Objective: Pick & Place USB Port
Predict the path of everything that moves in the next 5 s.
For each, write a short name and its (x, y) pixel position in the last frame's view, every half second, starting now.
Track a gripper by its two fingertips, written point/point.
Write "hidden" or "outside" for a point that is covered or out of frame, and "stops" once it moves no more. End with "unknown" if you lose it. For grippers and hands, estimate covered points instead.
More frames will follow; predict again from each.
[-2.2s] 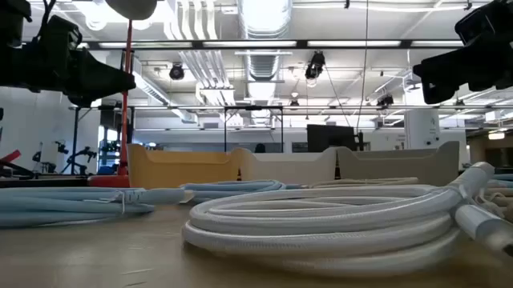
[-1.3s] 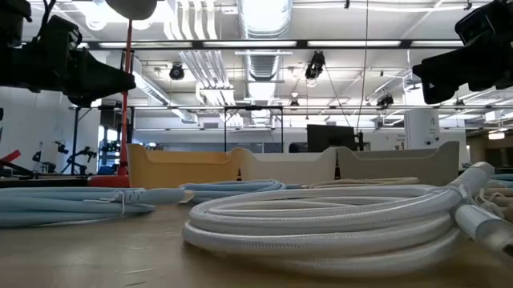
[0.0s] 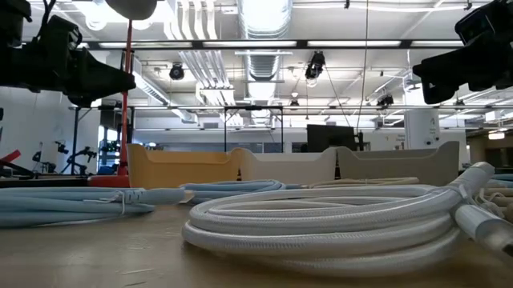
robot's left gripper: (131, 90)/(131, 86) (131, 90)/(131, 86) (131, 90)/(131, 86) (131, 90)/(131, 86) (131, 88)/(132, 83) (133, 62)/(132, 58) (146, 55)/(145, 46) (162, 79)/(154, 67) (88, 101)/(60, 79) outside outside
robot's right gripper: (421, 67)/(415, 71) (422, 66)/(414, 71) (421, 67)/(415, 71) (421, 61)/(413, 67) (410, 31)/(406, 36) (400, 38)/(393, 47) (377, 46)/(374, 56) (349, 36)/(348, 46) (316, 54)/(317, 62) (285, 63)/(289, 70) (268, 75)/(273, 80)

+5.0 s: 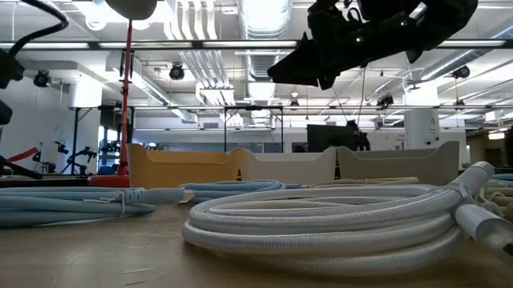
beige coiled cable: hidden hidden hidden hidden (104, 83) (178, 82) (183, 115) (182, 134) (177, 142) (175, 150) (175, 160)
robot's left gripper: outside outside outside outside (115, 59)/(116, 60) (157, 67)/(159, 67) (160, 103)/(162, 104) (157, 125)/(160, 126) (150, 134)/(153, 134) (147, 141)/(152, 142) (148, 139)/(155, 141)

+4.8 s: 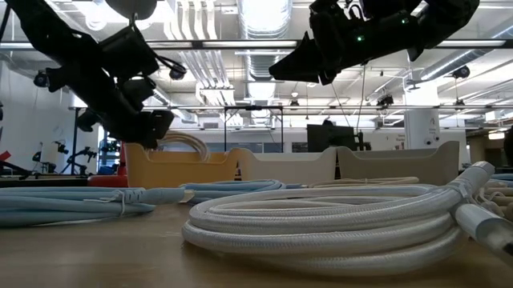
beige coiled cable: (362, 189) (362, 189) (362, 189) (362, 189) (362, 189) (362, 189) (362, 189) (363, 180) (325, 141) (290, 93) (276, 74)
robot's left gripper: (146, 141)/(153, 142) (159, 125)/(168, 127) (198, 112)/(202, 112) (201, 111)/(203, 111) (201, 111)/(203, 111) (200, 112)/(203, 112) (201, 111)/(204, 111) (200, 112)/(204, 111) (205, 108)/(207, 101) (221, 80)/(222, 67) (233, 50)/(231, 36)
robot's right gripper: (270, 73)/(274, 78) (270, 74)/(274, 78) (277, 93)/(281, 100) (299, 116)/(302, 126) (342, 141)/(345, 152) (360, 188)/(358, 194) (365, 201)/(361, 204) (359, 188)/(358, 189) (317, 132)/(317, 133) (278, 83)/(279, 83) (265, 71)/(266, 71)

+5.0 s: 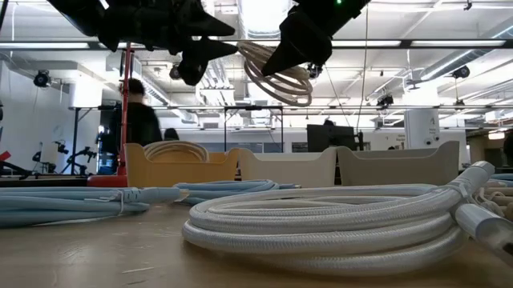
beige coiled cable: (276, 74) (273, 71) (280, 67) (277, 65) (279, 65) (280, 64) (265, 90) (220, 94) (204, 107) (193, 122) (183, 137)
robot's left gripper: (233, 49)/(232, 34) (234, 48)/(233, 34) (233, 60)/(234, 48) (242, 52)/(243, 37) (248, 47)/(249, 34) (250, 47)/(250, 46) (239, 77)/(240, 77) (196, 72)/(197, 72) (170, 81)/(170, 81) (164, 106)/(164, 106) (155, 123)/(155, 123)
robot's right gripper: (265, 71)/(266, 71) (260, 65)/(261, 65) (270, 64)/(270, 63) (262, 61)/(262, 61) (261, 61)/(261, 60) (260, 63)/(262, 61) (258, 63)/(263, 58) (260, 66)/(265, 61) stops

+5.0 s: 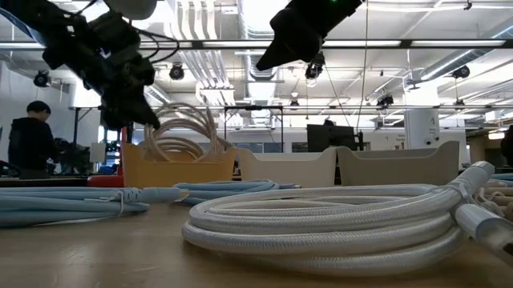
beige coiled cable: (183, 137) (182, 142) (180, 148) (180, 152) stops
beige coiled cable: (495, 206) (495, 206) (495, 206) (495, 206) (495, 206) (495, 206) (482, 192) (460, 169) (362, 130) (307, 122) (287, 117)
white braided cable: (337, 227) (337, 227) (337, 227) (337, 227) (337, 227) (337, 227) (304, 226) (250, 223) (235, 222) stops
robot's left gripper: (157, 120)/(157, 119) (144, 141)/(146, 138) (130, 140)/(135, 140) (153, 102)/(158, 100) (175, 78)/(179, 75) (175, 78)/(179, 74) (177, 85)/(181, 80) (182, 99)/(186, 94) (206, 82)/(206, 66) (234, 94)/(234, 77) (249, 108)/(251, 91)
robot's right gripper: (260, 67)/(266, 62) (260, 67)/(266, 62) (257, 67)/(261, 63) (282, 91)/(284, 95) (389, 92)/(378, 111) (453, 162)/(425, 168) (444, 225)/(415, 214) (431, 193)/(423, 191) (339, 109)/(337, 105) (304, 101)/(303, 97) (286, 96)/(286, 91)

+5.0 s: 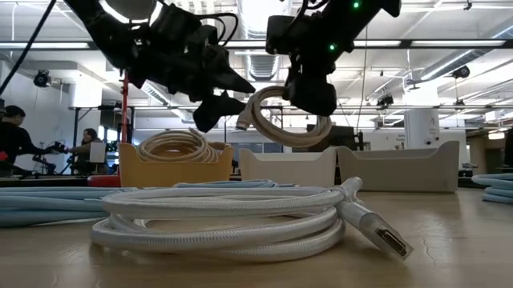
beige coiled cable: (287, 117) (275, 116) (256, 117) (227, 121) (198, 125) (185, 140) (180, 148) (176, 152) stops
robot's left gripper: (249, 108)/(251, 91) (256, 98)/(257, 83) (255, 94)/(256, 92) (226, 85)/(226, 83) (193, 94)/(193, 92) (182, 117)/(183, 114) (170, 138)/(172, 134) (166, 138)/(169, 132) (165, 107)/(168, 104) (165, 90)/(167, 86) (165, 105)/(166, 102)
robot's right gripper: (286, 96)/(286, 91) (278, 91)/(279, 87) (273, 95)/(276, 87) (268, 92)/(273, 83) (269, 92)/(273, 83) (269, 92)/(273, 83) (269, 92)/(273, 84) (269, 92)/(273, 84) (262, 97)/(267, 92) (253, 107)/(259, 108) (251, 142)/(260, 142)

